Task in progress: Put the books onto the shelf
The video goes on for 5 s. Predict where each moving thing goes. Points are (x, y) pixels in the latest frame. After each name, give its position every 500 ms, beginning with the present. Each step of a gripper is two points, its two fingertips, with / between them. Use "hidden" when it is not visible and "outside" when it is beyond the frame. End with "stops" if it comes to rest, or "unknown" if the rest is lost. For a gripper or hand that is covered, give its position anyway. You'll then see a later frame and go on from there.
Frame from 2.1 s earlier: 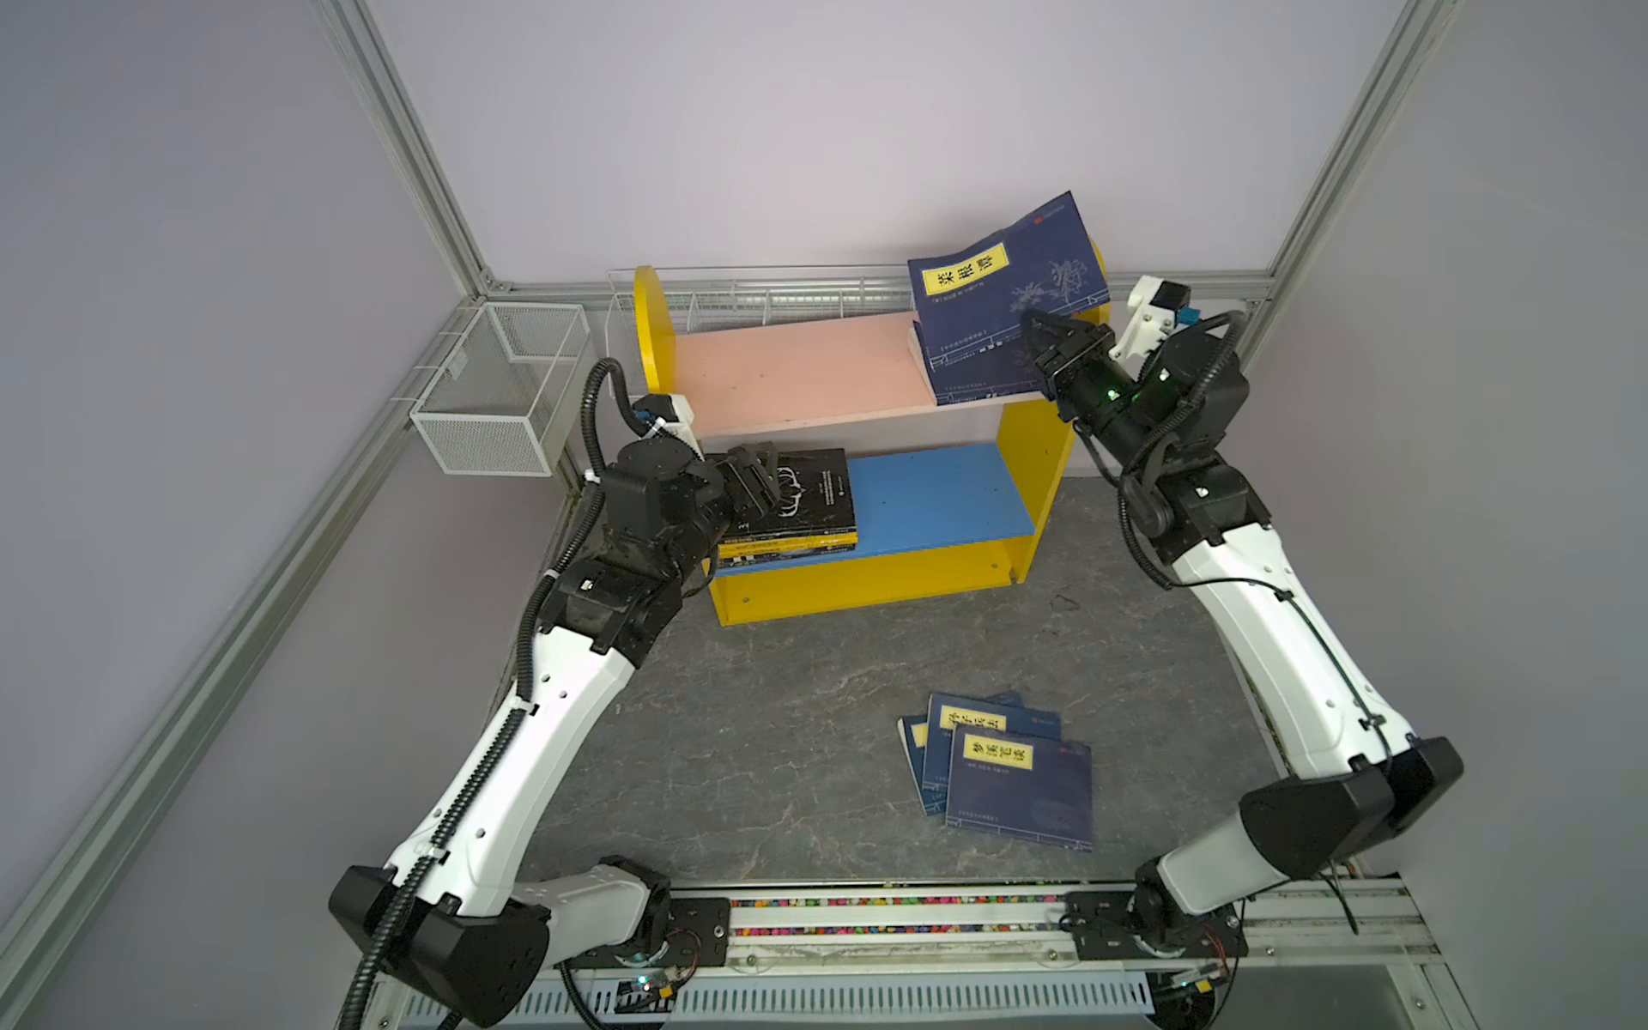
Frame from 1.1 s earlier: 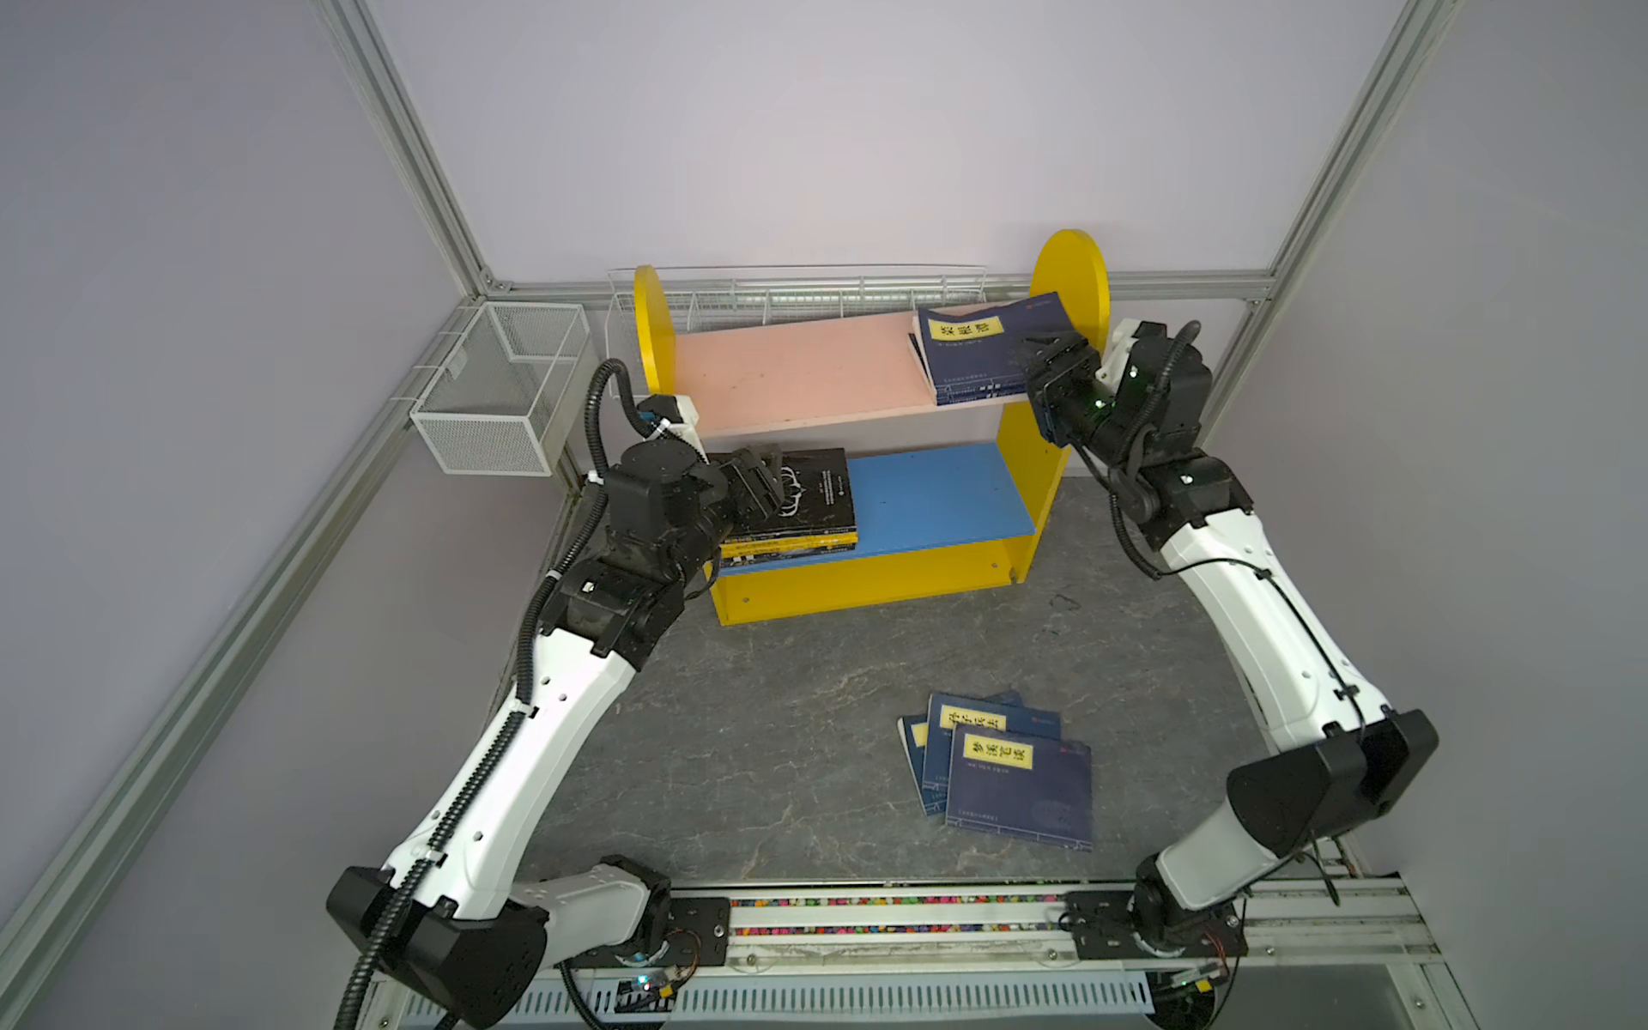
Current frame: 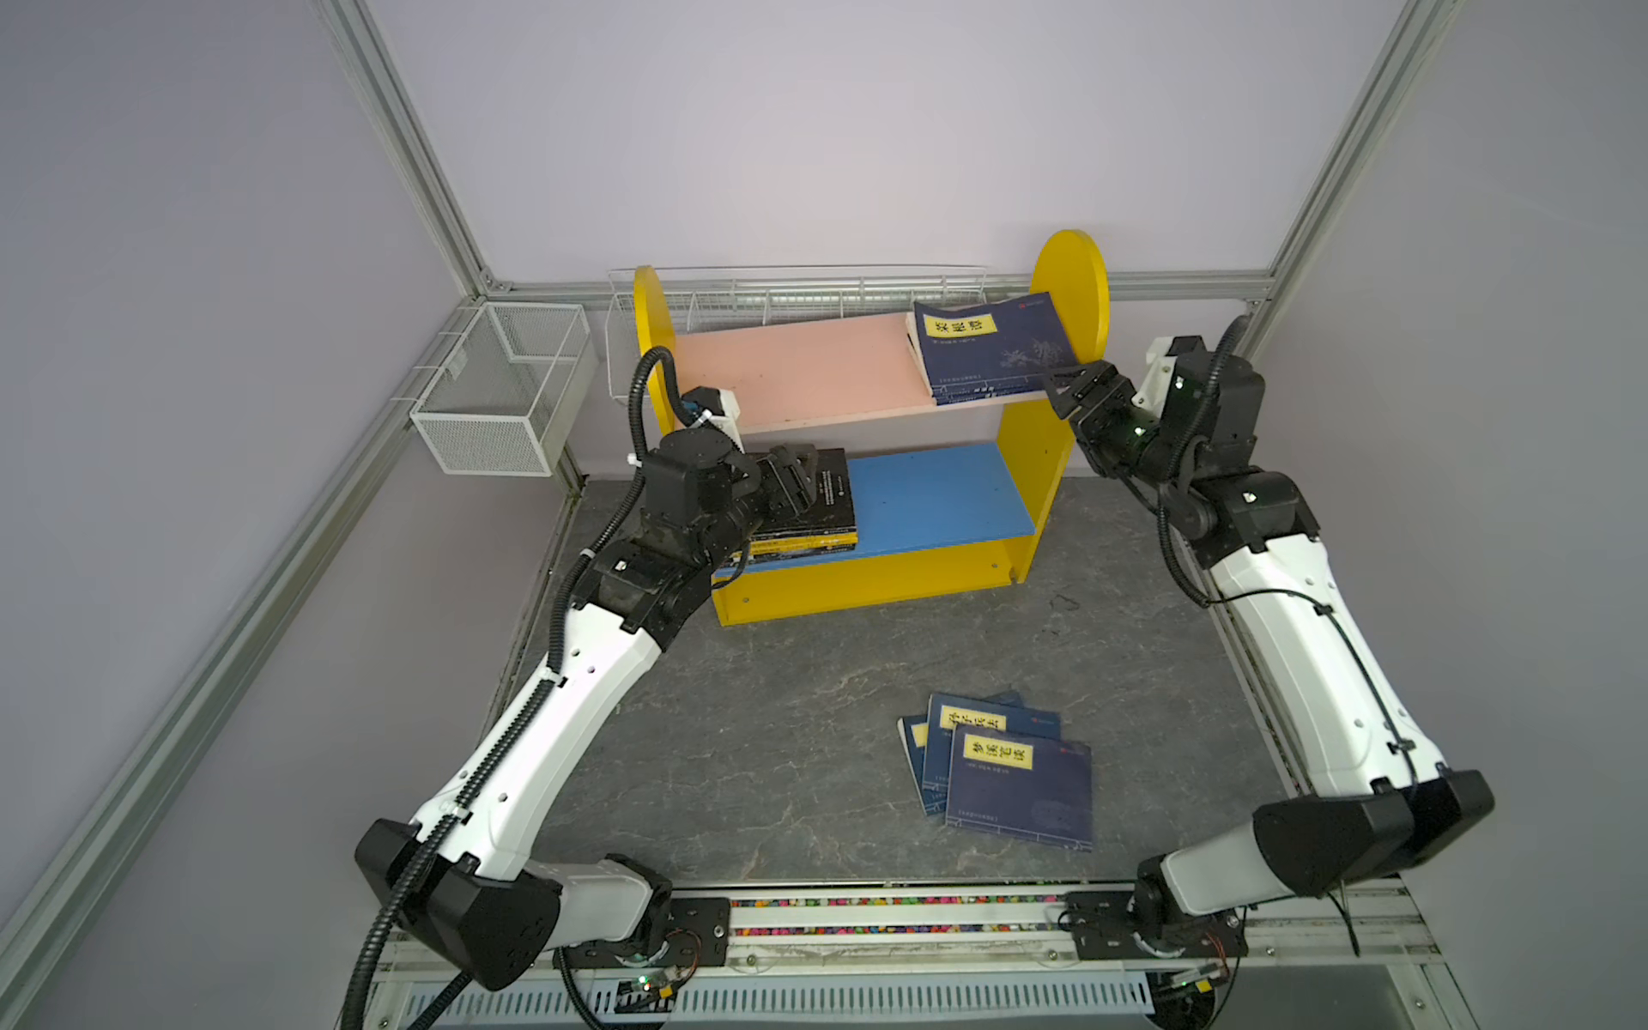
dark navy book with yellow label: (1020, 785) (1020, 785) (1020, 785) (1020, 785) (1020, 785) (1020, 785) (1014, 774) (1012, 734) (996, 673) (972, 610) (948, 549)
robot's left gripper: (769, 466)/(814, 452) (870, 369)/(881, 365) (916, 371)/(923, 370) (925, 374)/(932, 372) (889, 443)/(898, 443) (933, 690)/(935, 692) (941, 738)/(944, 741) (939, 731)/(941, 733) (869, 644)/(888, 648) (886, 618)/(918, 630) (903, 609)/(905, 611)
robot's right gripper: (1045, 375)/(1071, 416) (1081, 424)/(1115, 454) (1125, 444)/(1168, 472) (1122, 462)/(1168, 490) (1083, 575)/(1132, 604) (1045, 790)/(1102, 823) (1032, 796)/(1083, 832) (1031, 728)/(1051, 743) (1040, 664)/(1044, 667) (1011, 565)/(1013, 566) (996, 561)/(997, 563)

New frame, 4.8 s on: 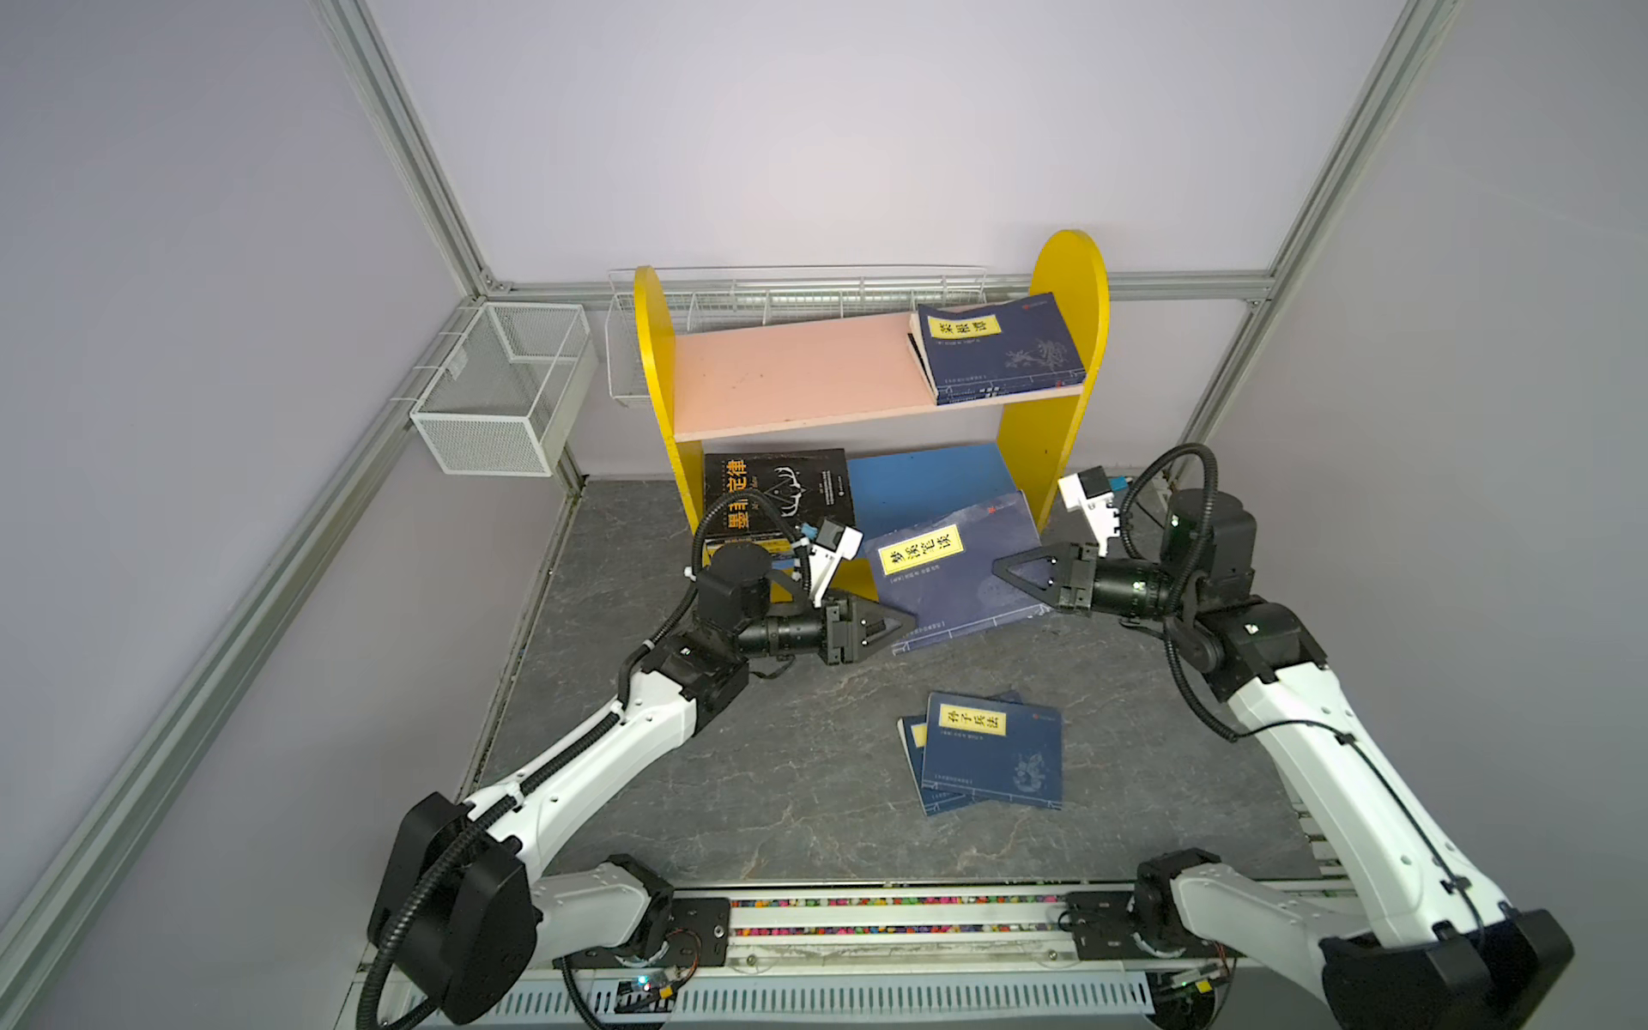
dark navy book with yellow label: (958, 572) (932, 515) (935, 147) (922, 276) (938, 312) (942, 340) (944, 333) (955, 326) (994, 270) (984, 288) (989, 299)
robot's left gripper: (899, 615)/(912, 623) (881, 570)/(883, 572) (888, 259)/(891, 258) (897, 332)/(899, 329) (903, 380)/(905, 377) (905, 406)/(907, 404) (898, 403)/(900, 401) (904, 413)/(906, 411) (813, 505)/(844, 493) (782, 565)/(820, 553) (778, 570)/(816, 557)
robot's right gripper: (993, 567)/(994, 568) (998, 549)/(1013, 558) (1059, 562)/(1091, 580) (1065, 574)/(1097, 591) (1008, 468)/(1028, 475) (963, 397)/(977, 403) (960, 391)/(972, 397) (952, 381)/(955, 383) (989, 318)/(992, 321) (980, 331)/(983, 335) (986, 337)/(989, 341)

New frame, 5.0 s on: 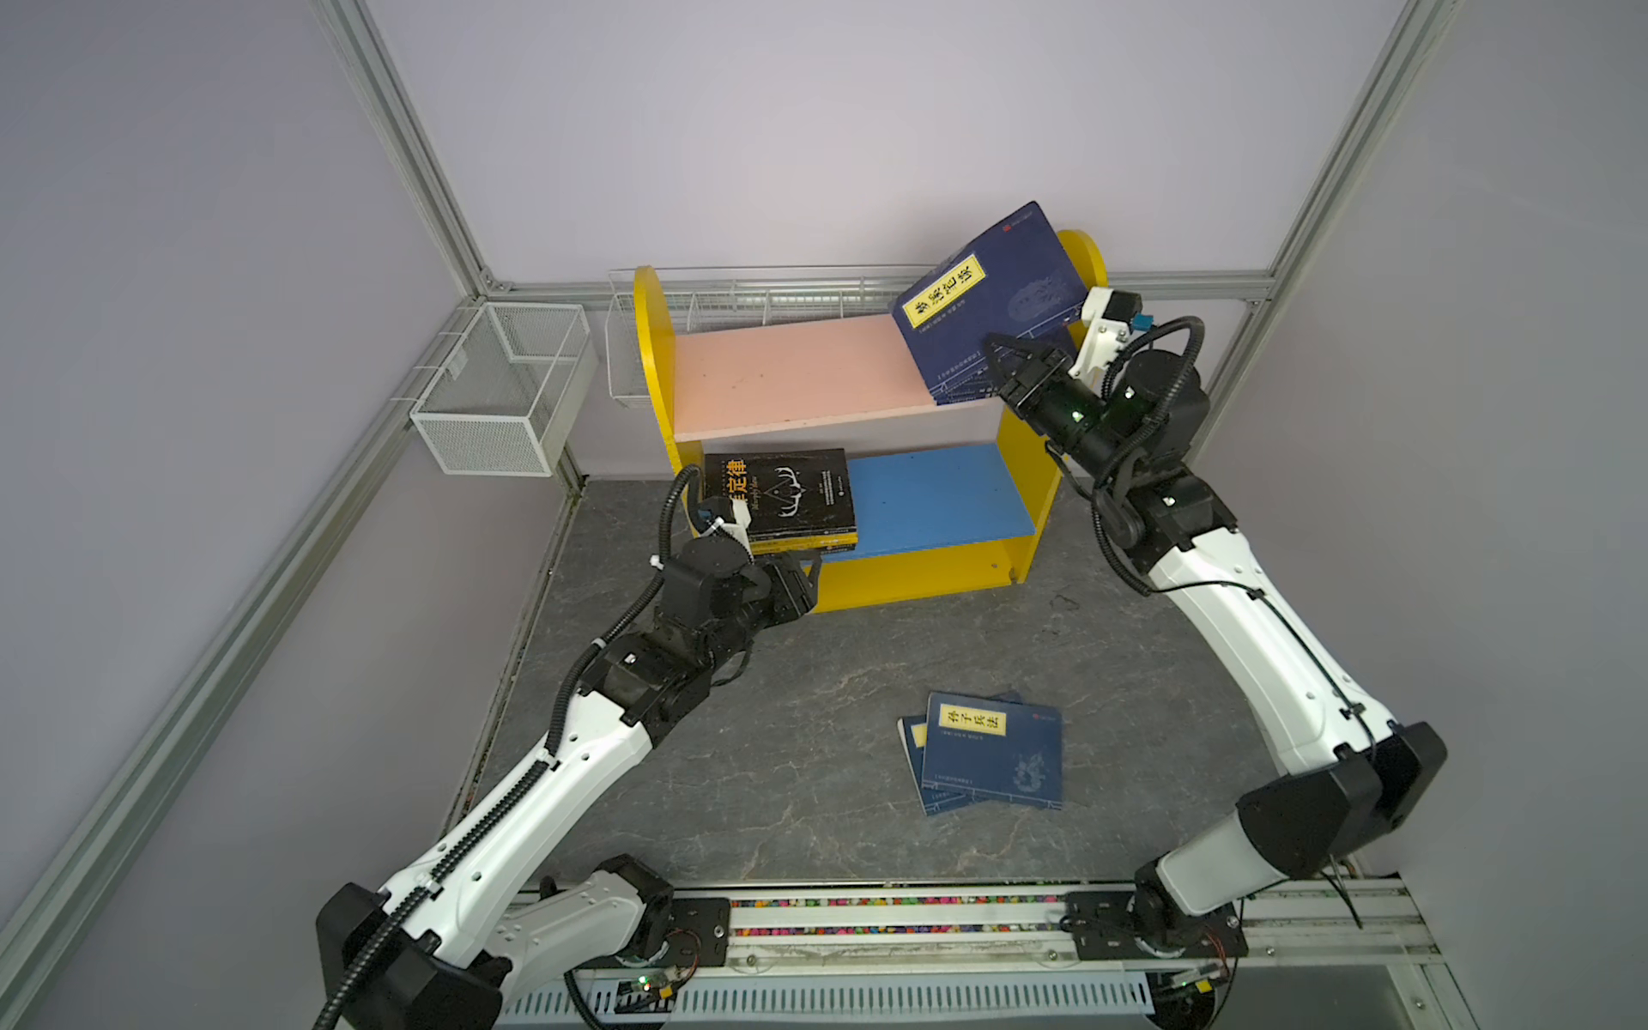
dark navy book with yellow label: (989, 299) (1021, 300) (1048, 301) (973, 317) (1004, 319) (997, 337) (989, 330) (991, 327) (999, 340) stops
robot's left gripper: (778, 570)/(816, 557) (774, 574)/(814, 561) (774, 574)/(814, 561) (773, 575)/(814, 563) (769, 575)/(811, 562) (769, 575)/(811, 562) (769, 575)/(811, 562) (770, 575)/(811, 562) (769, 571)/(811, 558) (782, 578)/(825, 570) (866, 672)/(906, 690)
robot's right gripper: (986, 337)/(989, 341) (1004, 345)/(1006, 349) (1038, 337)/(1040, 342) (971, 344)/(972, 349) (1001, 334)/(1001, 351) (1010, 310)/(1013, 366) (998, 301)/(1001, 359) (1014, 292)/(1006, 354) (1066, 326)/(1069, 390) (1076, 468)/(1106, 518) (1066, 662)/(1116, 703)

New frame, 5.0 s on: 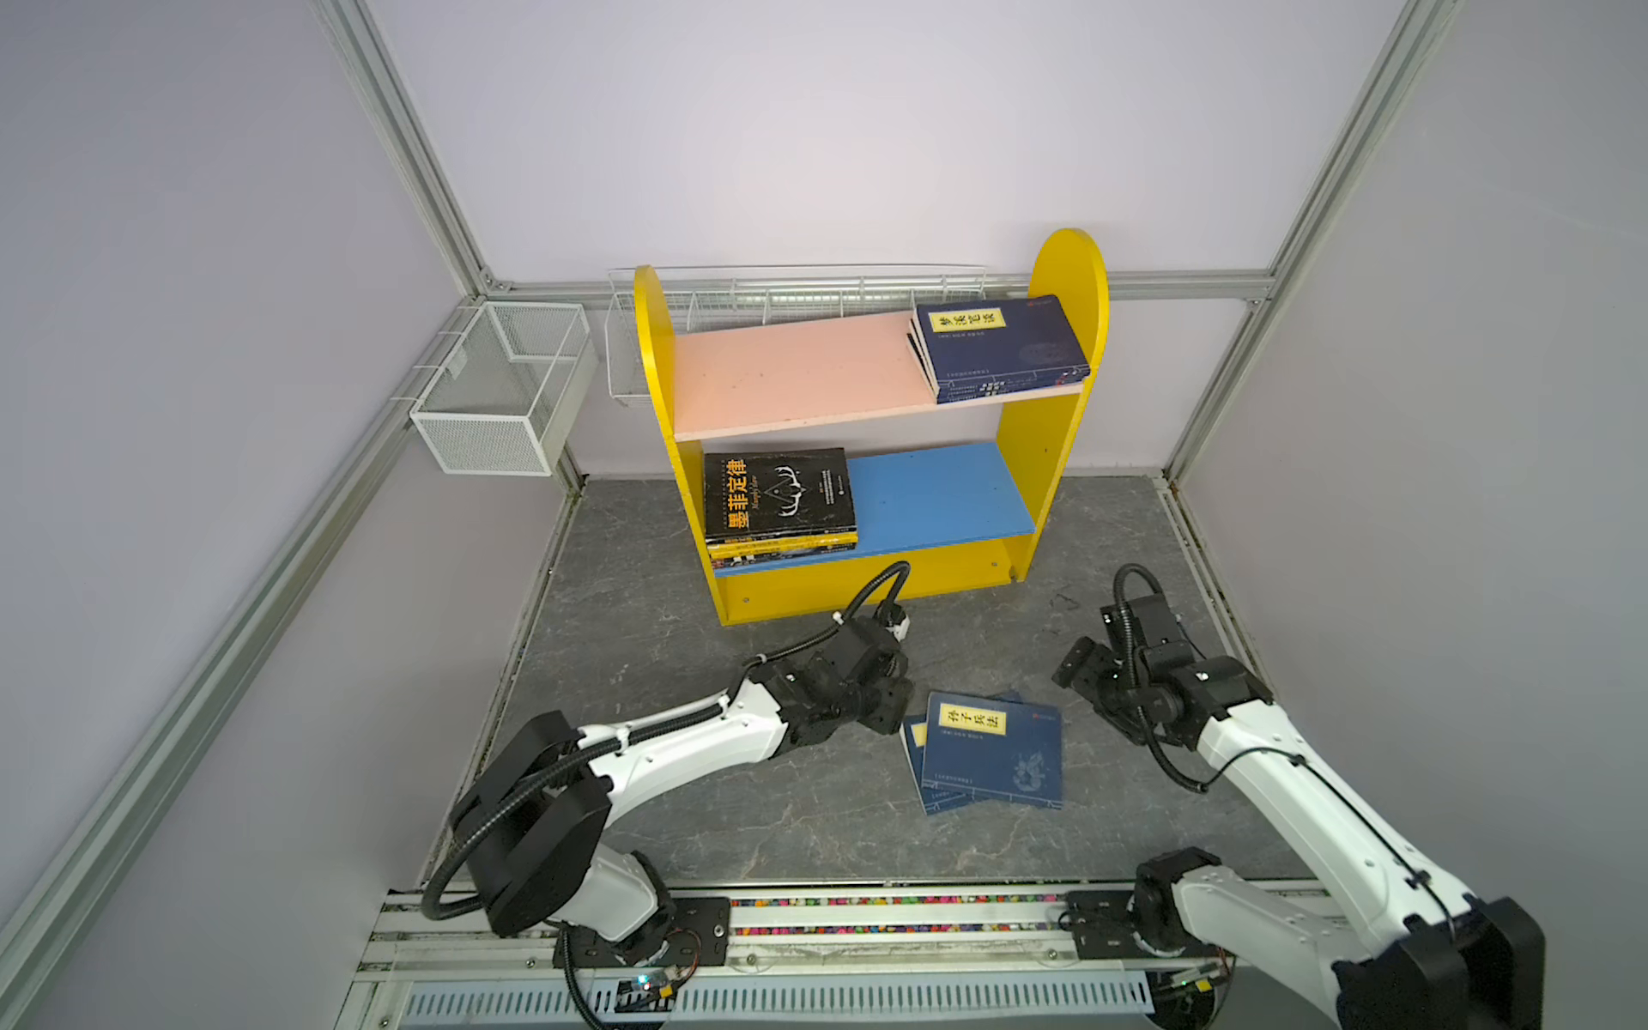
blue book with long yellow label: (994, 749) (992, 749) (981, 745) (959, 737) (937, 729) (935, 729) (933, 727) (933, 725) (947, 715) (950, 704) (987, 675)
blue book with short yellow label: (973, 752) (973, 752) (971, 751) (957, 748) (937, 741) stops
robot's left gripper: (871, 674)/(910, 694) (886, 685)/(922, 710) (895, 699)/(931, 723) (901, 712)/(933, 736) (922, 714)/(939, 727) (901, 703)/(914, 710) (858, 711)/(872, 715) (872, 706)/(885, 711) (887, 701)/(900, 707) (898, 702)/(911, 708) (871, 676)/(904, 681)
robot's right gripper: (1062, 670)/(1113, 709) (1020, 776)/(1079, 787) (984, 769)/(1040, 759) (973, 761)/(1027, 748) (951, 736)/(1001, 724) (968, 706)/(1018, 701) (962, 739)/(1013, 735) (949, 746)/(1003, 738) (963, 724)/(1008, 716) (974, 698)/(980, 697) (1018, 672)/(1024, 672)

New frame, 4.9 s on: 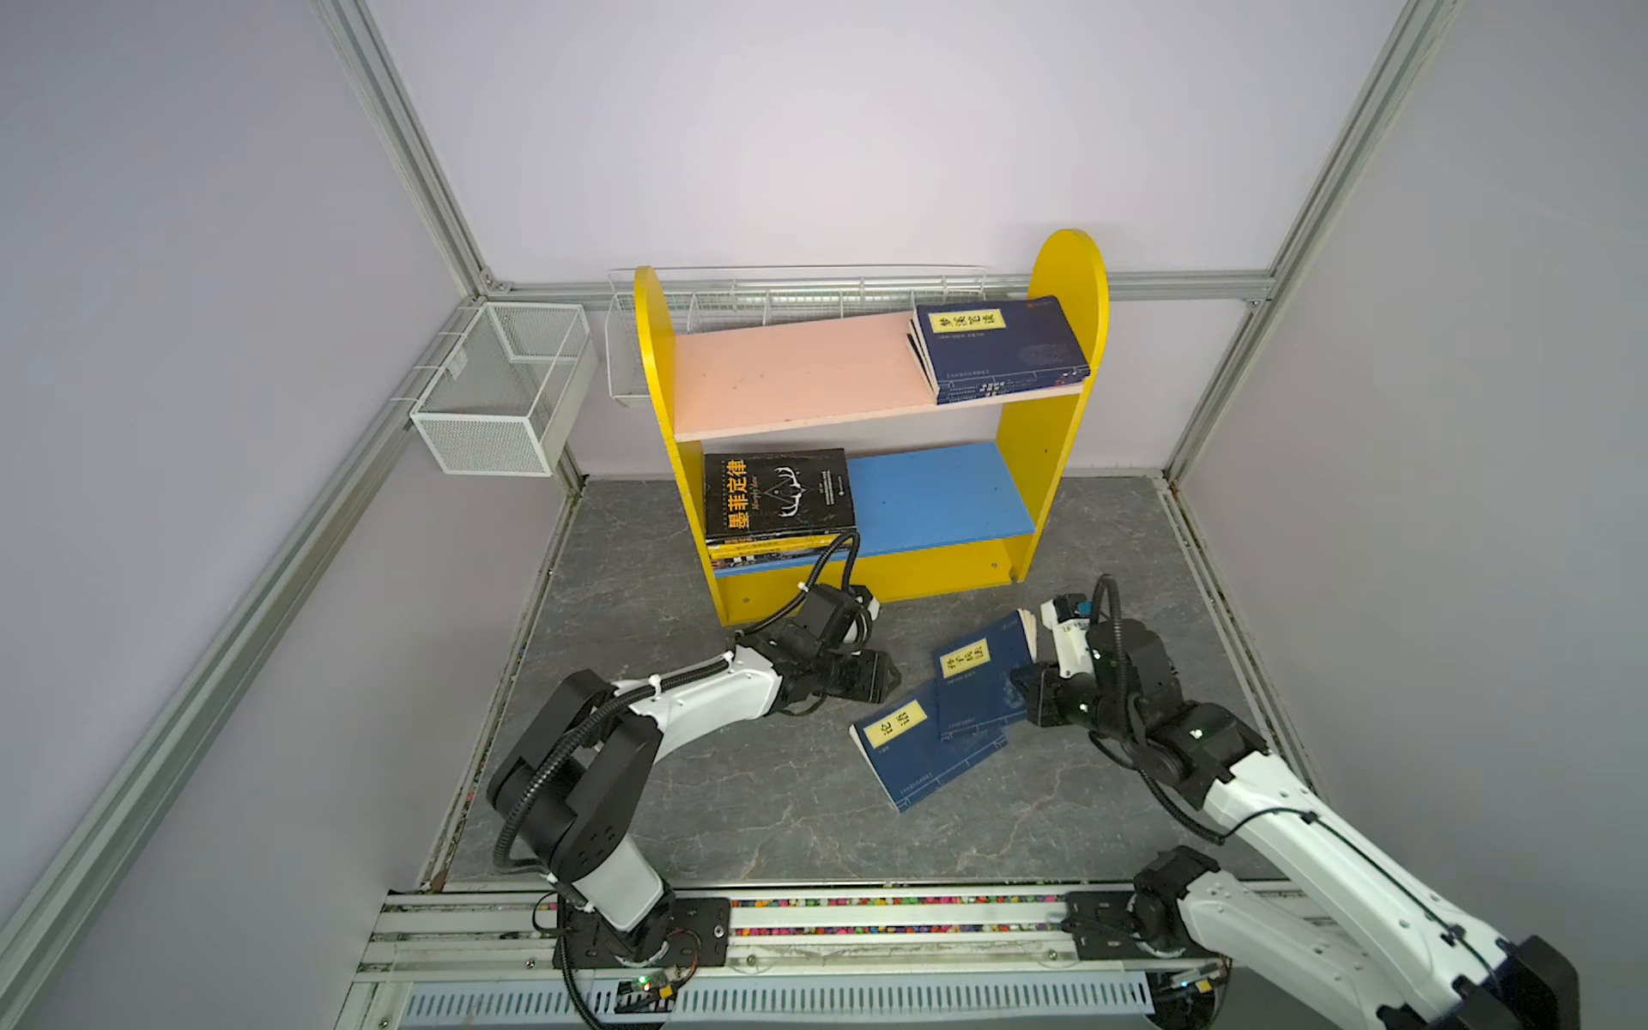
blue book with long yellow label: (986, 677) (994, 661) (1001, 645) (998, 636) (994, 628) (987, 622) (972, 600) (954, 554) (945, 520) (945, 518) (974, 358)
robot's left gripper: (868, 676)/(900, 681) (895, 691)/(929, 697) (908, 694)/(944, 702) (927, 701)/(953, 708) (932, 683)/(956, 690) (935, 663)/(956, 669) (936, 654)/(938, 655) (916, 609)/(919, 611) (911, 577)/(914, 578) (910, 582)/(913, 583) (857, 559)/(892, 572)
robot's right gripper: (1012, 675)/(1018, 674) (1017, 669)/(1022, 668) (1034, 654)/(1038, 654) (1028, 642)/(1032, 643) (1027, 637)/(1031, 638) (1022, 626)/(1025, 626) (1018, 620)/(1021, 620) (1007, 611)/(1030, 616) (1004, 585)/(1020, 585) (964, 542)/(968, 542) (1000, 435)/(1002, 434)

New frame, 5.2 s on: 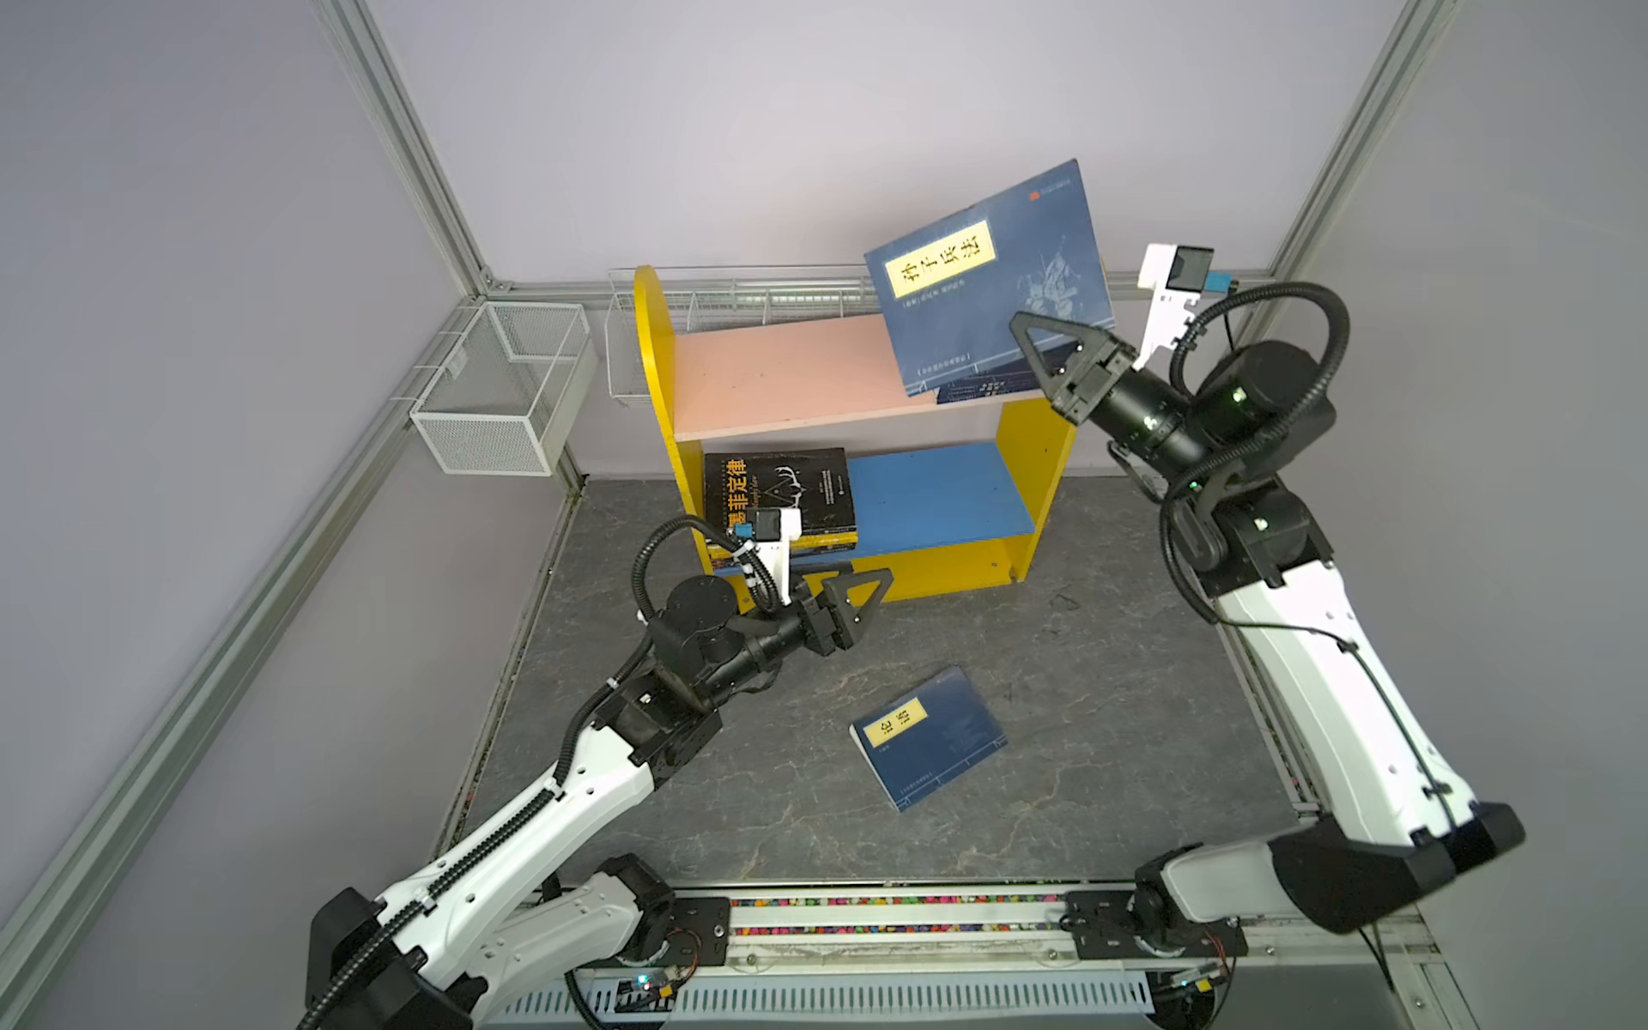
blue book with long yellow label: (989, 278) (980, 295) (999, 314) (998, 335) stops
robot's left gripper: (850, 565)/(887, 575) (839, 578)/(878, 586) (830, 589)/(870, 595) (831, 589)/(871, 594) (859, 477)/(908, 474) (913, 411)/(970, 425) (910, 388)/(965, 411) (919, 367)/(974, 391) (929, 356)/(984, 379) (919, 339)/(977, 359) (806, 512)/(862, 517)
robot's right gripper: (1014, 320)/(1016, 320) (1000, 316)/(1002, 320) (1020, 328)/(1021, 333) (1052, 295)/(1058, 346) (1065, 303)/(1077, 358) (1065, 302)/(1077, 356) (1066, 298)/(1077, 352) (1060, 317)/(1079, 366) (1064, 329)/(1096, 368) (1076, 405)/(1104, 414) (1037, 430)/(1040, 430)

